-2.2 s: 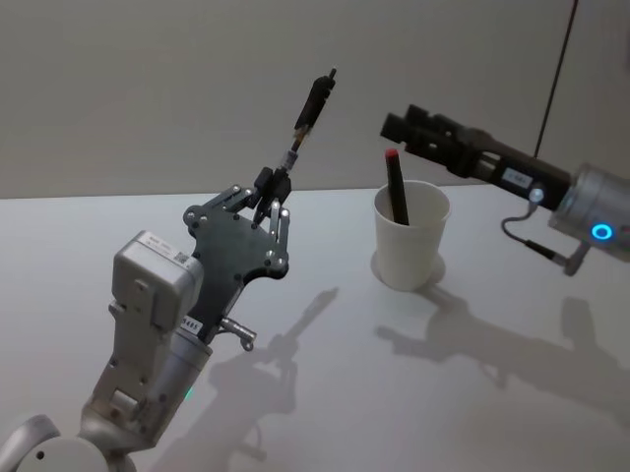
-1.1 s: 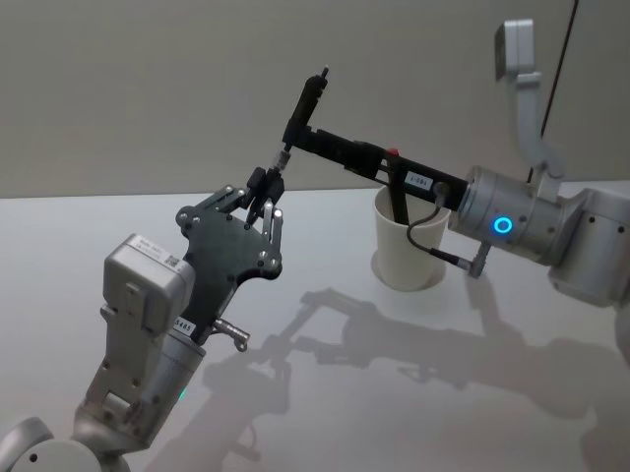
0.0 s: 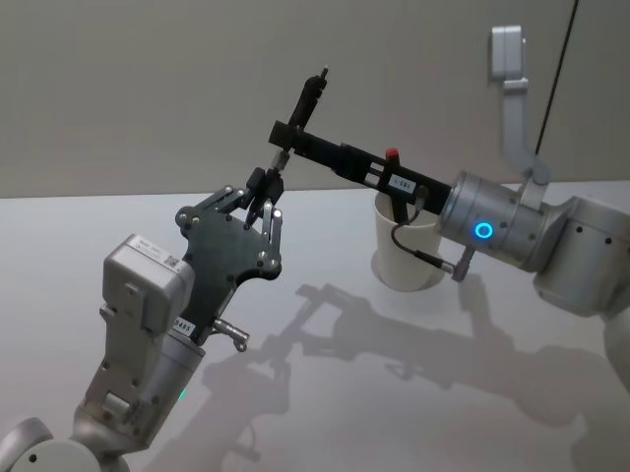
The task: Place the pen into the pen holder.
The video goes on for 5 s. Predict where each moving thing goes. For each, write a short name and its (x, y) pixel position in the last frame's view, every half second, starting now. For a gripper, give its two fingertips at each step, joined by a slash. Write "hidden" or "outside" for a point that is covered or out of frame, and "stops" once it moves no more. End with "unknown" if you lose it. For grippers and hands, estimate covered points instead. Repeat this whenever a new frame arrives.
black ballpoint pen: (286, 148) (286, 148) (286, 148) (287, 150) (288, 150) (288, 150) (290, 152) (293, 155) (293, 155) (305, 148) (319, 138)
robot's left gripper: (263, 175)/(274, 180) (263, 175)/(274, 180) (263, 175)/(274, 180) (263, 175)/(274, 180) (263, 175)/(274, 181) (263, 175)/(274, 181) (259, 170)/(279, 180) (243, 158)/(300, 188) (231, 155)/(309, 195) stops
robot's right gripper: (274, 130)/(293, 133) (271, 126)/(290, 129) (270, 123)/(288, 126) (274, 123)/(284, 125) (280, 124)/(283, 125) (280, 124)/(284, 125) (282, 125)/(285, 126) (281, 125)/(284, 126) (281, 125)/(284, 125) (281, 124)/(285, 124) (307, 104)/(310, 105)

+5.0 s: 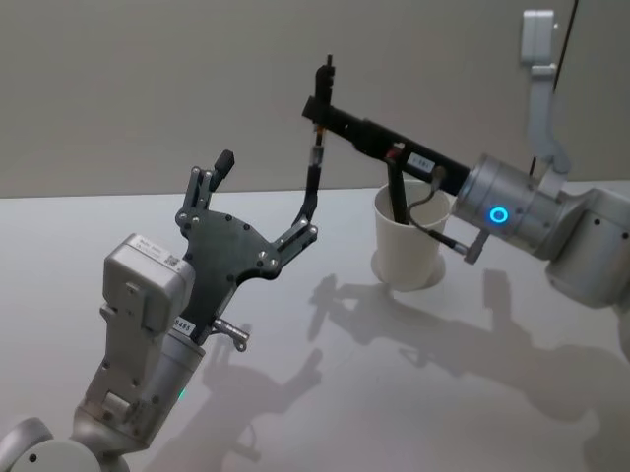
black ballpoint pen: (319, 138) (370, 97) (434, 68) (462, 76) (455, 97) (434, 110) (413, 128) (399, 166) (384, 204) (400, 215) (402, 215)
black marker with red end: (400, 210) (400, 210) (400, 210) (400, 210) (400, 210) (400, 210) (400, 210) (400, 209) (400, 208) (416, 210) (416, 210)
robot's right gripper: (307, 104)/(310, 105) (352, 65)/(356, 66) (428, 29)/(433, 30) (470, 38)/(475, 38) (447, 67)/(453, 67) (419, 79)/(425, 79) (405, 89)/(412, 88) (404, 97)/(411, 95) (398, 99)/(412, 97) (388, 102)/(420, 96) (386, 103)/(424, 96)

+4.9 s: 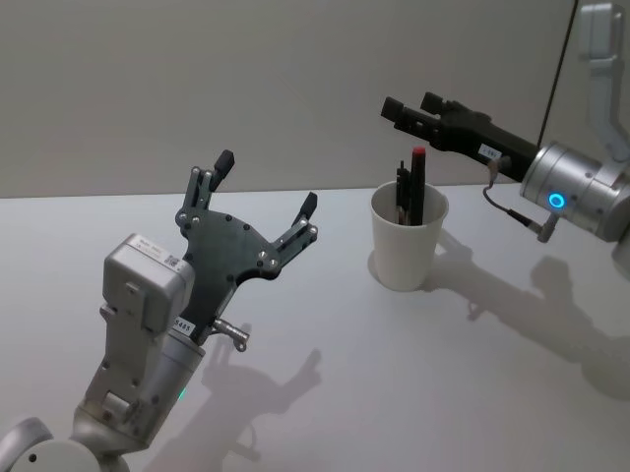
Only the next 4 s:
robot's left gripper: (231, 155)/(309, 195) (231, 155)/(309, 195) (231, 155)/(309, 195) (243, 158)/(316, 195) (258, 164)/(323, 197) stops
robot's right gripper: (386, 103)/(424, 96) (401, 79)/(442, 70) (456, 32)/(508, 23) (492, 14)/(550, 5) (485, 72)/(546, 59) (482, 135)/(545, 118) (483, 188)/(548, 169) (485, 217)/(552, 196) (484, 218)/(551, 197)

